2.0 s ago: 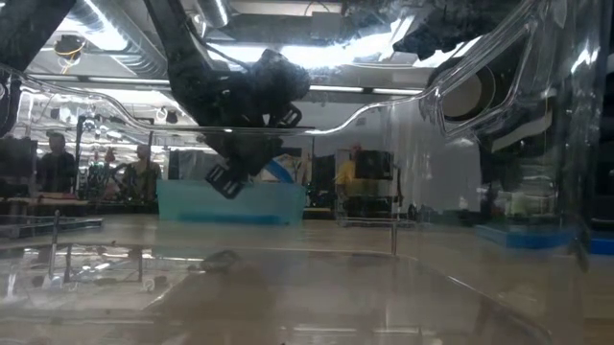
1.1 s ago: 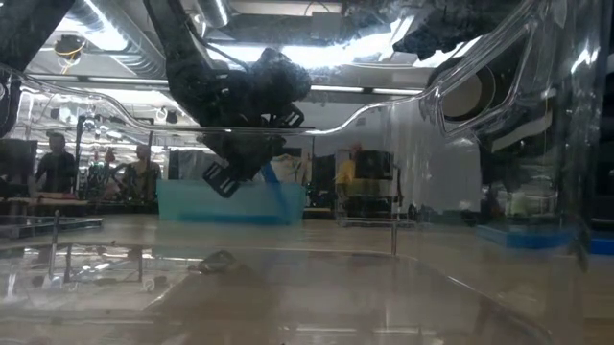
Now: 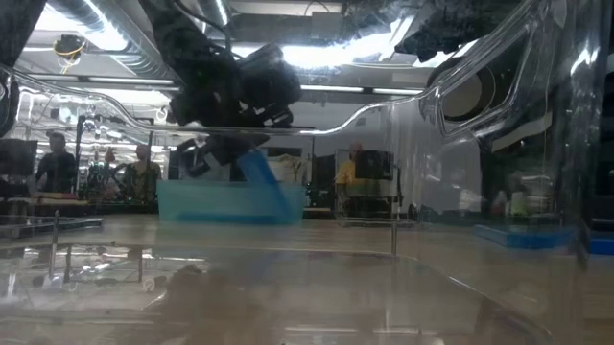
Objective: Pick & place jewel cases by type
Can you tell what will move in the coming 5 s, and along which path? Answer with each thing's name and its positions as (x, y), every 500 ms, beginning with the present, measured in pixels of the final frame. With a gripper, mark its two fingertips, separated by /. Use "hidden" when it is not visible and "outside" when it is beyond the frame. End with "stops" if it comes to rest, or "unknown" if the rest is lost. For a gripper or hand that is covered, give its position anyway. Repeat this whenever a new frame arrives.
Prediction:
blue translucent disc case: (265, 184) (254, 181) (245, 176) (246, 179) (247, 192) (245, 215) stops
robot's left gripper: (242, 153)/(252, 148) (231, 154)/(241, 150) (214, 145)/(222, 142) (211, 153)/(218, 151) (220, 147)/(227, 145) (231, 108)/(239, 106) (227, 55)/(234, 53) (212, 65)/(217, 64) (212, 63)/(215, 63) (212, 66)/(215, 66) (221, 105)/(225, 105)
robot's right gripper: (398, 46)/(398, 47) (398, 47)/(398, 47) (398, 47)/(398, 47) (399, 48)/(399, 49) (399, 48)/(399, 49) (399, 49)/(399, 49) (403, 64)/(403, 65) (417, 80)/(416, 80) (523, 184)/(523, 185) outside outside

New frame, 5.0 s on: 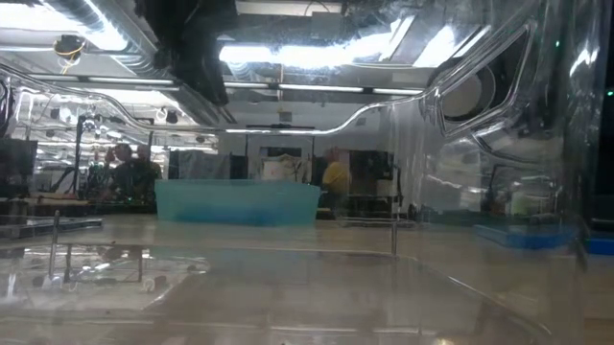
blue translucent disc case: (549, 239) (546, 239) (544, 239) (532, 239) (518, 240) (322, 234) (165, 230) (165, 230) (165, 230) (183, 230) (219, 230)
clear and black jewel case: (46, 226) (46, 226) (46, 226) (46, 226) (46, 226) (46, 226) (46, 226) (46, 226) (43, 226) (37, 226) (33, 225)
robot's left gripper: (221, 105)/(225, 105) (233, 100)/(237, 99) (233, 104)/(237, 103) (254, 128)/(259, 126) (278, 153)/(283, 150) (275, 154)/(280, 150) (257, 93)/(261, 87) (147, 131)/(151, 127) (58, 183)/(62, 178) (51, 222)/(54, 220) (121, 219)/(122, 218)
robot's right gripper: outside outside outside outside (565, 246)/(565, 246) (373, 215)/(373, 215) (377, 181)/(377, 181) (360, 188)/(360, 188) stops

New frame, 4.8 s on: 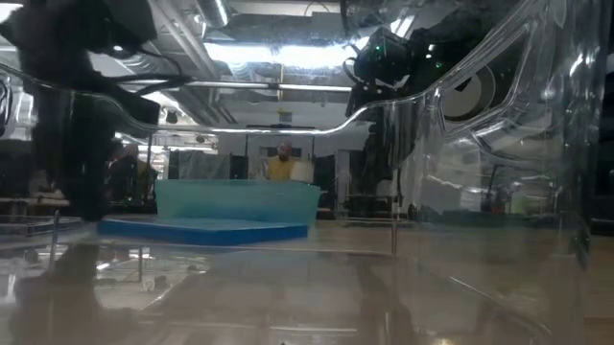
blue translucent disc case: (203, 230) (251, 231) (254, 231) (270, 231) (279, 231) (279, 231) (279, 231) (279, 231) (291, 231) (295, 230) (298, 230)
robot's left gripper: (93, 220)/(95, 220) (187, 209)/(188, 209) (153, 220)/(154, 219) (178, 232)/(179, 231) (212, 213)/(213, 212) (208, 186)/(211, 184) (208, 186)/(220, 177) (196, 214)/(220, 200) (211, 234)/(236, 217) (219, 238)/(244, 220) (227, 225)/(250, 205)
robot's right gripper: (360, 189)/(360, 189) (360, 189)/(360, 189) (364, 192)/(364, 192) (364, 192)/(364, 192) (369, 192)/(369, 192) (382, 216)/(381, 216) (362, 232)/(362, 232) (347, 231)/(347, 231) (345, 230)/(345, 230) (345, 229)/(344, 229) (346, 238)/(345, 238)

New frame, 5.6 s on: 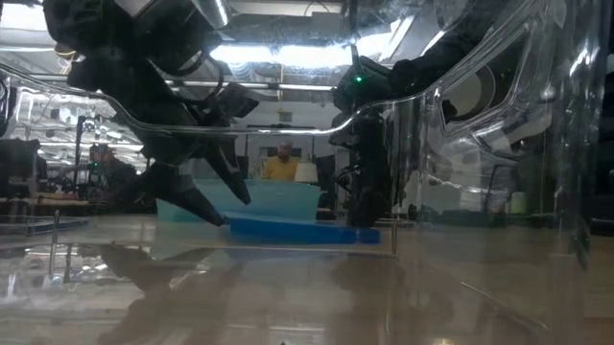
blue translucent disc case: (301, 229) (287, 205) (281, 193) (284, 192) (284, 189) (277, 141) (267, 64) (253, 11) (243, 2) (250, 9) (266, 25)
robot's left gripper: (231, 218)/(254, 198) (264, 175)/(282, 152) (258, 186)/(277, 167) (267, 182)/(271, 178) (266, 177)/(267, 175) (265, 132)/(266, 130) (247, 49)/(247, 48) outside outside outside outside
robot's right gripper: (346, 239)/(345, 239) (336, 234)/(336, 234) (339, 235)/(338, 235) (341, 236)/(341, 236) (347, 238)/(347, 238) (368, 211)/(368, 212) (368, 163)/(368, 163) (372, 161)/(372, 161) stops

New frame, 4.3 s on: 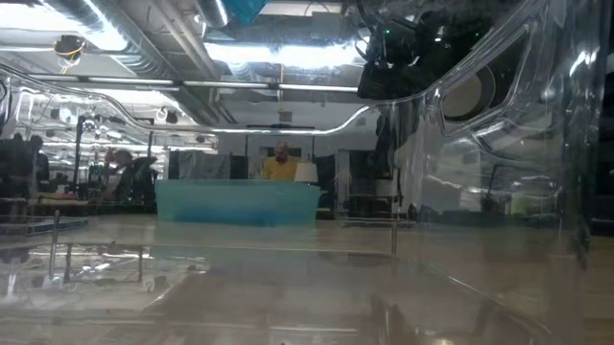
blue translucent disc case: (244, 2) (259, 19) (286, 74) (277, 117) (277, 136) (278, 146) (278, 157) (278, 165) stops
robot's left gripper: outside outside (270, 63)/(271, 61) (269, 112)/(270, 111) (261, 123)/(262, 122) (256, 134)/(257, 133) (261, 150)/(262, 149) (260, 164)/(261, 163) (264, 163)/(266, 156) (262, 155)/(269, 141) (262, 153)/(268, 141)
robot's right gripper: (371, 161)/(371, 161) (372, 161)/(371, 161) (390, 161)/(389, 161) (398, 140)/(398, 140) (402, 130)/(402, 131) (400, 127)/(400, 127) (404, 128)/(403, 128) (410, 126)/(409, 126) stops

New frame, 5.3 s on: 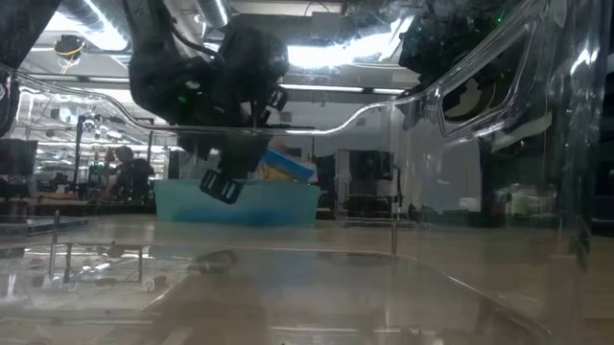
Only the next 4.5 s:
blue translucent disc case: (245, 215) (245, 215) (245, 215) (245, 215) (245, 215) (246, 215) (252, 216) (264, 216) (275, 216) (277, 216)
blue translucent disc case: (277, 162) (253, 118) (237, 116) (227, 149) (219, 164) (220, 167) (230, 167) (252, 165) (274, 162) (274, 174)
teal plastic bin: (237, 202) (237, 202) (237, 202) (237, 202) (237, 202) (239, 203) (245, 203) (259, 204) (273, 204) (276, 204)
robot's left gripper: (259, 151)/(260, 149) (237, 99)/(238, 99) (221, 113)/(221, 113) (208, 127)/(209, 127) (207, 146)/(207, 146) (214, 152)/(214, 152) (225, 160)/(225, 159) (266, 163)/(267, 163) (266, 154)/(266, 154) (259, 158)/(259, 157)
robot's right gripper: (409, 125)/(409, 126) (403, 122)/(402, 122) (391, 115)/(390, 115) stops

